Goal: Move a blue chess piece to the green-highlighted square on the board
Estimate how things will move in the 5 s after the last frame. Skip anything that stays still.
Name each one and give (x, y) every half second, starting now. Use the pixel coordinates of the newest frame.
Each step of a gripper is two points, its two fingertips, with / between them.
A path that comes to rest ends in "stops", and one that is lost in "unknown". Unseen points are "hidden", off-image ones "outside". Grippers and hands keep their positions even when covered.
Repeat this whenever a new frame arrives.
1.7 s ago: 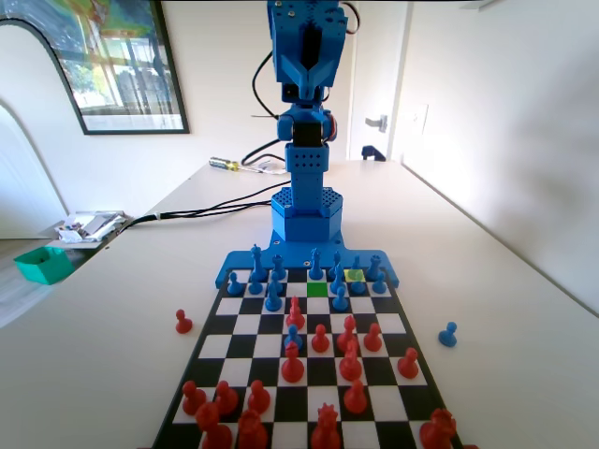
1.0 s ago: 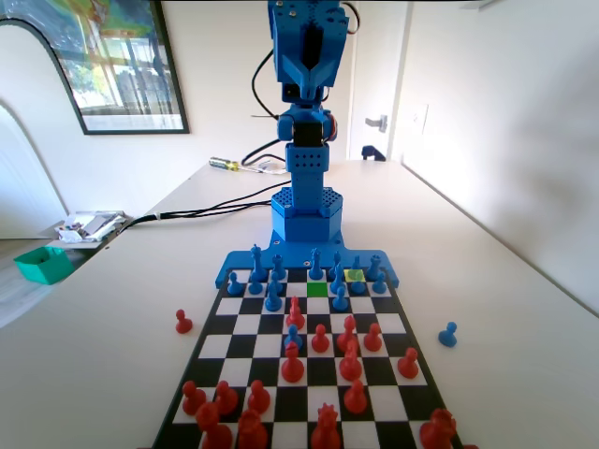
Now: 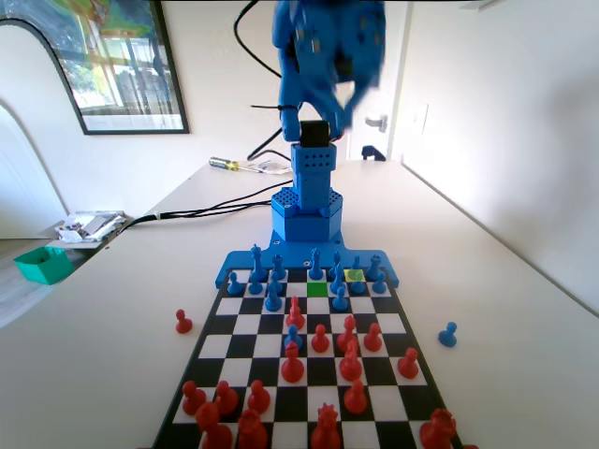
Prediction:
gripper: (337, 157)/(337, 157) (357, 232)/(357, 232) (359, 249)/(359, 249) (349, 256)/(358, 258) (349, 262)/(357, 264) (349, 267)/(357, 269) (347, 271)/(355, 273) (350, 275)/(358, 277) (349, 275)/(357, 277) (349, 274)/(350, 274) (346, 265)/(347, 265)

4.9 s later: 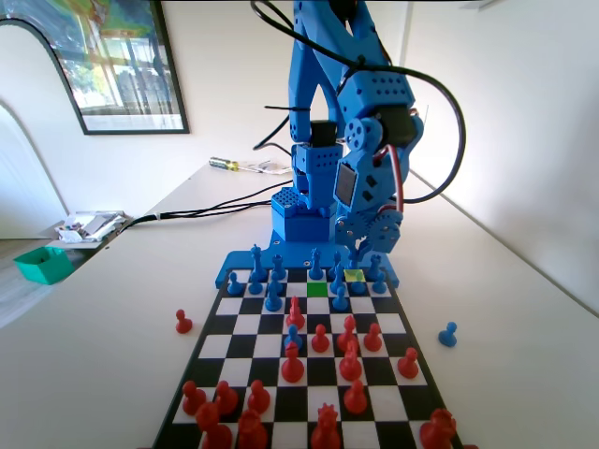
blue chess knight: (353, 263) (339, 259) (325, 254) (315, 258) (311, 275) (314, 280) stops
gripper: (346, 270)/(348, 270) (346, 253)/(347, 253) (327, 248)/(328, 249) (307, 262)/(308, 262) (306, 281)/(307, 282) (311, 285)/(312, 285) (315, 287)/(316, 288) (314, 286)/(316, 286) (314, 286)/(323, 291) (309, 286)/(320, 291) (311, 250)/(315, 251)

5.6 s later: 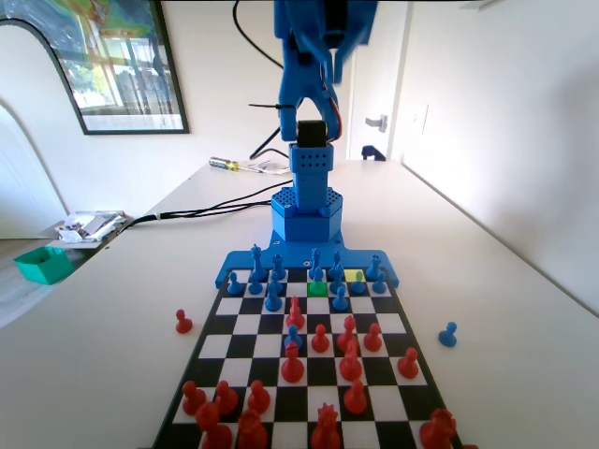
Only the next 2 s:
gripper: (327, 120)/(327, 120) (309, 111)/(309, 111) (305, 117)/(305, 117) (301, 111)/(301, 111) (299, 110)/(299, 110)

